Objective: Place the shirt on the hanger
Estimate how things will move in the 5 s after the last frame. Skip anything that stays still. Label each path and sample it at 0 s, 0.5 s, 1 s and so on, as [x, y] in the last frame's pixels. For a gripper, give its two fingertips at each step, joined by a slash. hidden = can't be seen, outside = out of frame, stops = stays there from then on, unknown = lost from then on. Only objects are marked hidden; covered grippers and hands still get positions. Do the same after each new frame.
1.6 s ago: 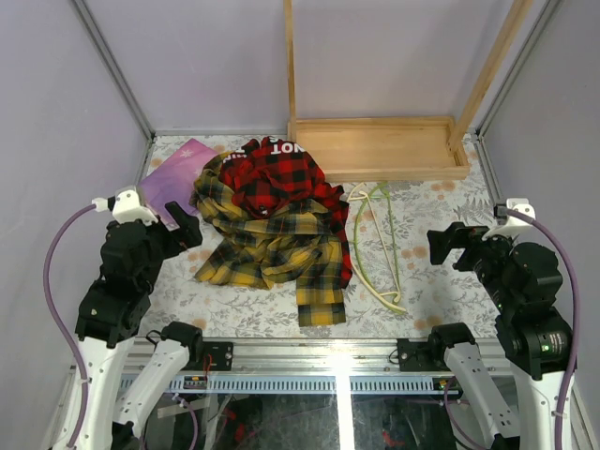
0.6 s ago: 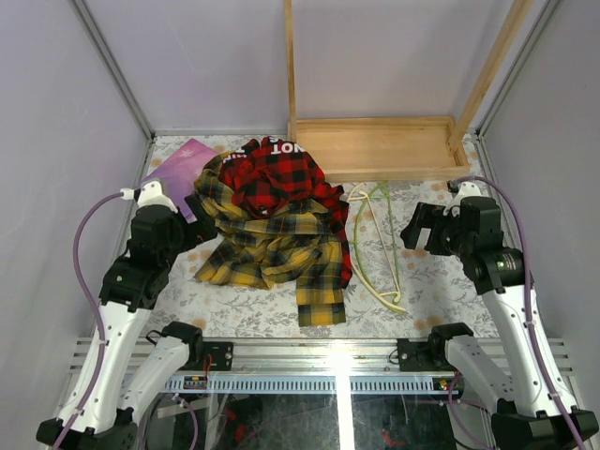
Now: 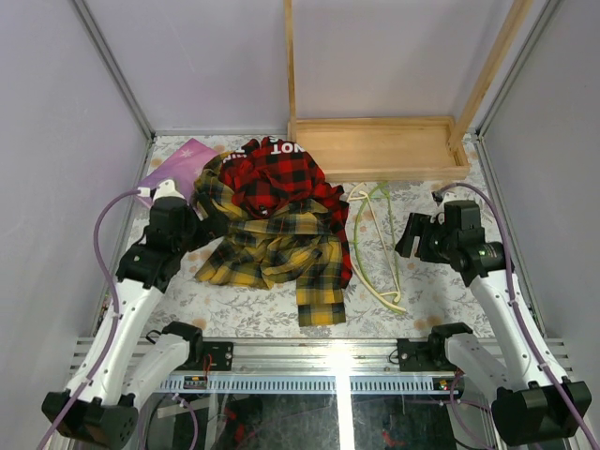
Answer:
cream hanger: [368, 250] [368, 250] [368, 250] [368, 250] [370, 249] [378, 246] [395, 246] [410, 251] stops
green hanger: [377, 241] [377, 241] [377, 241] [377, 241] [378, 241] [384, 242] [399, 245] [413, 252] stops
red plaid shirt: [287, 190] [287, 190] [287, 190] [287, 190] [287, 190] [289, 191] [294, 192] [299, 192] stops
robot's left gripper: [195, 235]/[225, 220] [216, 237]/[242, 220] [201, 226]/[231, 211] [198, 228]/[228, 214] [197, 230]/[228, 216] [197, 231]/[228, 217] [197, 231]/[228, 217] [200, 231]/[231, 218] stops
robot's right gripper: [396, 248]/[421, 252] [389, 250]/[412, 254] [362, 270]/[390, 268] [353, 282]/[378, 275] [359, 279]/[372, 276] [368, 273]/[375, 273] [390, 270]/[395, 271] [391, 258]/[411, 264] [376, 257]/[390, 259] [378, 258]/[384, 259] [394, 243]/[394, 243]

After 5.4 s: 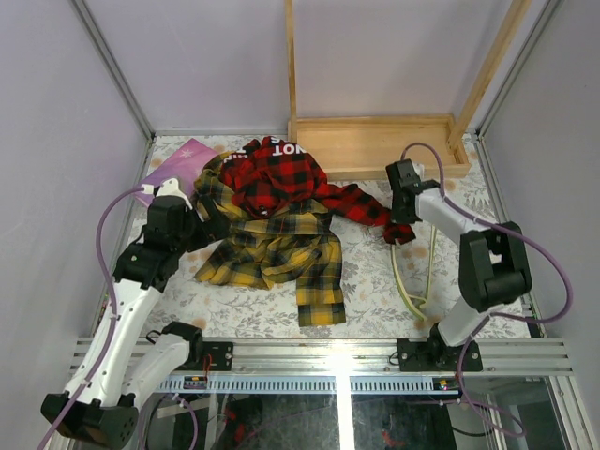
cream hanger: [411, 251] [411, 251] [411, 251] [411, 251] [412, 252] [413, 252] [407, 223] [361, 222] [347, 227] [347, 237] [346, 245]
red plaid shirt: [303, 185] [294, 181] [284, 184] [289, 192] stops
robot's left gripper: [195, 235]/[227, 223] [190, 237]/[223, 225] [190, 237]/[223, 225] [190, 237]/[223, 225] [190, 237]/[223, 225] [191, 237]/[224, 225] [207, 214]/[238, 210] [237, 179]/[266, 193] [311, 195]/[332, 234] [319, 185]/[332, 214] [337, 189]/[341, 206]
robot's right gripper: [405, 222]/[405, 222] [388, 191]/[388, 191] [337, 219]/[358, 214] [385, 248]/[408, 248] [393, 262]/[401, 262] [401, 254]/[401, 254] [391, 231]/[391, 231] [352, 228]/[352, 228] [350, 237]/[350, 237] [350, 244]/[350, 244] [351, 251]/[351, 251]

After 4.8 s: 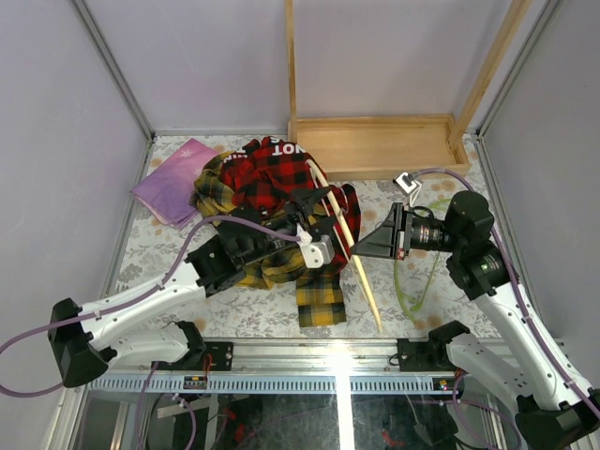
cream hanger: [346, 244] [346, 248] [343, 256] [341, 259] [336, 257] [330, 252] [326, 248] [335, 245] [387, 201] [395, 150] [392, 102]
robot's left gripper: [332, 190]/[339, 214] [342, 208]/[342, 209] [334, 212]/[334, 213] [320, 220]/[320, 221] [317, 223]/[317, 223] [308, 218]/[308, 219] [305, 218]/[306, 219] [301, 197]/[309, 234] [284, 176]/[306, 215] [265, 144]/[300, 165] [258, 198]/[290, 210]
robot's right gripper: [351, 250]/[351, 250] [351, 249]/[351, 249] [358, 229]/[367, 225] [380, 228]/[396, 221] [367, 237]/[383, 230] [335, 251]/[348, 244] [332, 252]/[336, 250] [332, 246]/[335, 244] [379, 198]/[383, 196] [398, 142]/[404, 140] [389, 95]/[394, 95]

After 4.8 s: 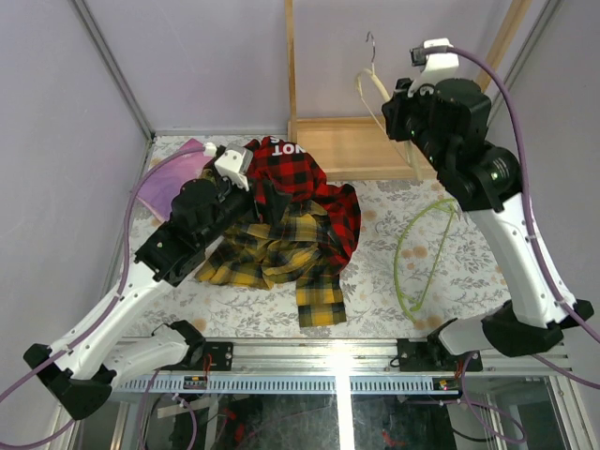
cream hanger: [387, 116] [402, 74] [403, 53] [406, 36] [410, 33] [415, 39] [421, 37] stops
robot's left gripper: [258, 180]/[291, 193] [245, 217]/[278, 224] [244, 214]/[277, 221] [242, 218]/[276, 224] [242, 219]/[275, 225] [237, 223]/[270, 227] [238, 227]/[272, 230] [244, 226]/[278, 228] [238, 225]/[272, 230] [213, 236]/[249, 239] [214, 237]/[249, 240]
robot's right gripper: [386, 106]/[391, 105] [408, 64]/[412, 65] [425, 40]/[427, 42] [429, 26]/[431, 28] [433, 29]/[435, 31] [438, 36]/[452, 50] [479, 74]/[514, 85] [426, 163]/[451, 171] [365, 182]/[389, 186] [357, 154]/[380, 155] [361, 165]/[383, 165]

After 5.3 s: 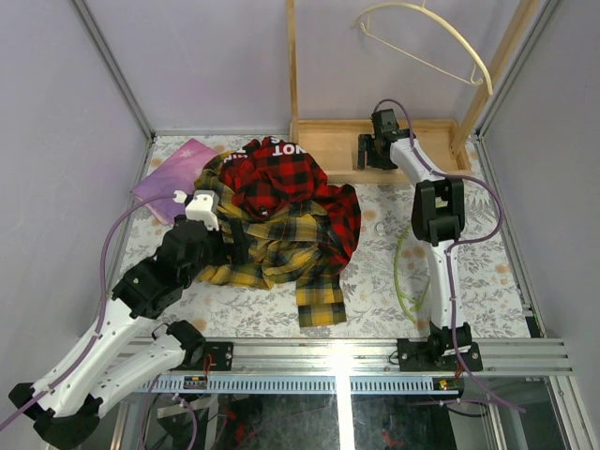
cream hanger: [427, 39] [436, 71] [432, 80] [430, 80] [432, 78] [434, 76] [423, 75] [428, 74] [426, 71] [422, 70] [428, 73]
green hanger: [420, 255] [414, 267] [414, 267] [414, 267] [414, 267] [414, 267] [414, 265] [404, 253] [356, 238] [335, 238] [330, 248]
wooden clothes rack: [397, 107] [419, 124] stops
robot's left gripper: [214, 237]/[250, 240] [215, 237]/[250, 240] [221, 232]/[257, 232] [236, 230]/[271, 226] [239, 234]/[273, 229] [241, 236]/[274, 232] [240, 236]/[273, 231] [243, 211]/[275, 218] [278, 192]/[298, 228] [313, 177]/[326, 212] [325, 193]/[326, 196]
robot's right gripper: [363, 171]/[384, 171] [371, 195]/[394, 197] [373, 171]/[398, 173] [374, 221]/[398, 226] [391, 261]/[408, 268] [389, 266]/[399, 271] [395, 267]/[395, 267] [383, 254]/[383, 254] [346, 233]/[346, 233] [331, 233]/[331, 233] [329, 231]/[329, 231]

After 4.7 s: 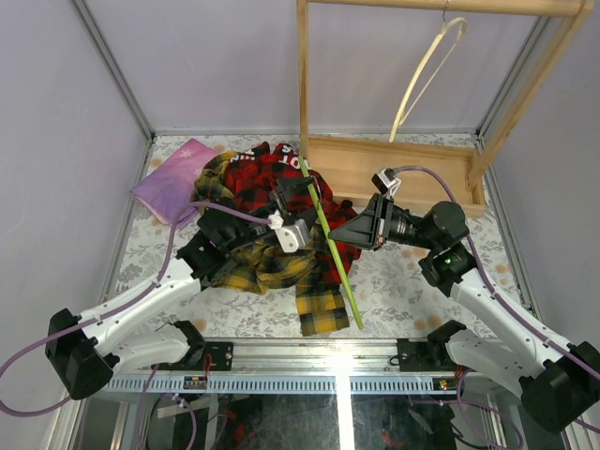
green hanger: [331, 243] [329, 252] [329, 259] [331, 253] [333, 247] [342, 224] [363, 170] [383, 116] [395, 81] stops
robot's left gripper: [319, 177]/[327, 200] [323, 199]/[324, 200] [312, 201]/[313, 202] [313, 207]/[313, 207] [311, 200]/[311, 207] [285, 191]/[301, 230] [252, 203]/[284, 226] [248, 239]/[281, 248] [247, 241]/[280, 244] [240, 240]/[275, 240] [237, 236]/[272, 236]
robot's right gripper: [329, 235]/[329, 235] [330, 223]/[328, 227] [344, 217]/[358, 216] [321, 249]/[336, 243] [333, 247]/[335, 246] [345, 224]/[348, 223] [359, 160]/[362, 160] [379, 98]/[383, 98] [397, 69]/[400, 70] [387, 82]/[412, 89] [411, 131]/[447, 133]

